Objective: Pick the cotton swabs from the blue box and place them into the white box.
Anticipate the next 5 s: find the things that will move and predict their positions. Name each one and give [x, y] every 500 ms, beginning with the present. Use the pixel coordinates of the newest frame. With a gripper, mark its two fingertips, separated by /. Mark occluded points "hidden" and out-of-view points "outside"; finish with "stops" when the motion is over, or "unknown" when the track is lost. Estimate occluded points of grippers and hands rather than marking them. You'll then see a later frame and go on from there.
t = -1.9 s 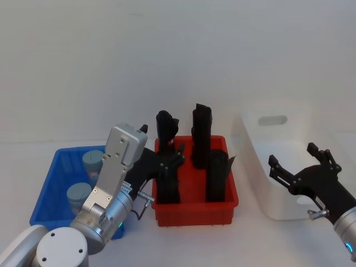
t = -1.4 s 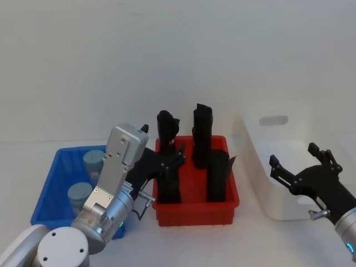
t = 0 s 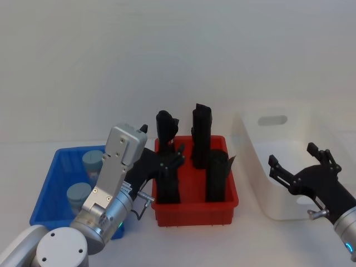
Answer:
black roll of bags: [217, 175] [217, 175] [217, 175] [217, 175] [217, 175] [217, 175] [217, 175] [216, 175] [215, 174] [215, 173] [221, 152]
robot's right gripper: [272, 161]/[309, 149] [272, 161]/[309, 149] [268, 159]/[304, 146] [249, 161]/[281, 147] [215, 166]/[242, 150] [197, 161]/[223, 145] [193, 158]/[220, 141] [192, 163]/[220, 146] [197, 161]/[217, 150] [201, 159]/[214, 151] [207, 133]/[222, 125]

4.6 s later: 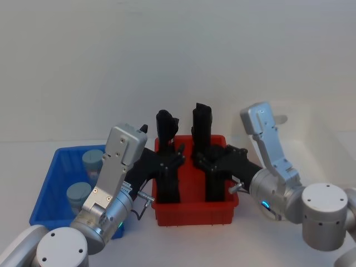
black roll of bags: [215, 173] [222, 147] [250, 98] [296, 60] [309, 71] [293, 118] [281, 148] [276, 152] stops
robot's left gripper: [146, 132]/[181, 149] [146, 131]/[181, 149] [146, 131]/[181, 149] [146, 131]/[181, 149] [146, 132]/[181, 149] [146, 131]/[181, 149] [146, 132]/[181, 149] [123, 138]/[159, 154] [71, 159]/[111, 170] [74, 162]/[112, 172] [95, 160]/[129, 168]
robot's right gripper: [201, 157]/[214, 149] [211, 124]/[226, 117] [240, 75]/[257, 68] [288, 34]/[309, 27] [297, 47]/[317, 41] [275, 73]/[298, 65] [263, 83]/[298, 71] [262, 85]/[296, 73] stops

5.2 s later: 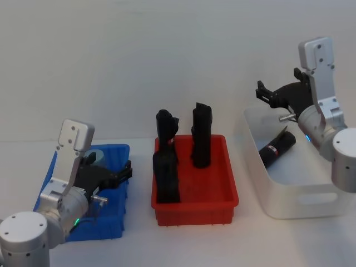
cotton swab jar with blue lid: [82, 200] [82, 200] [82, 200] [82, 200] [82, 200] [82, 200] [81, 199] [81, 197] [85, 181] [95, 151] [119, 113]
robot's left gripper: [94, 160]/[128, 168] [84, 164]/[117, 173] [71, 175]/[105, 183] [64, 184]/[98, 190] [59, 193]/[94, 197] [62, 194]/[96, 198] [69, 195]/[91, 197] [69, 194]/[92, 196] [71, 175]/[94, 178] [80, 142]/[105, 146] [106, 103]/[131, 109]
robot's right gripper: [261, 86]/[295, 74] [261, 86]/[295, 74] [261, 86]/[295, 74] [261, 86]/[295, 74] [261, 86]/[295, 74] [261, 86]/[295, 74] [261, 86]/[295, 74] [261, 86]/[295, 74] [261, 86]/[295, 74] [254, 88]/[287, 75] [234, 101]/[264, 83]

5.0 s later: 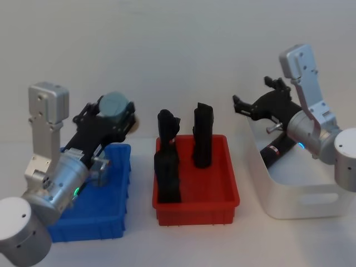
cotton swab jar with blue lid: [119, 113] [141, 95] [154, 86] [159, 84] [158, 86] [161, 89] [164, 91] [166, 92] [164, 93] [165, 93] [176, 95]
robot's left gripper: [106, 103]/[131, 109] [128, 85]/[152, 92] [141, 75]/[165, 82] [146, 73]/[171, 80] [146, 76]/[170, 83] [149, 79]/[172, 86] [151, 82]/[175, 88] [152, 82]/[175, 89] [152, 82]/[175, 89] [150, 82]/[177, 90] [146, 82]/[180, 92]
robot's right gripper: [234, 101]/[264, 83] [221, 111]/[247, 90] [208, 113]/[234, 91] [186, 121]/[209, 94] [177, 119]/[201, 91] [169, 118]/[192, 90] [162, 116]/[185, 86] [159, 111]/[179, 85] [160, 107]/[174, 88] [159, 107]/[174, 87] [167, 109]/[183, 90]

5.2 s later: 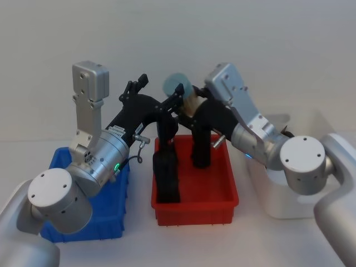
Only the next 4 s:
cotton swab jar with blue lid: [184, 96] [218, 98] [258, 100] [294, 106] [299, 105] [288, 147] [308, 175] [312, 176] [311, 174]
robot's right gripper: [177, 109]/[193, 92] [208, 108]/[228, 95] [245, 107]/[267, 100] [281, 113]/[303, 112] [282, 111]/[303, 113] [282, 101]/[307, 103] [279, 97]/[313, 100] stops

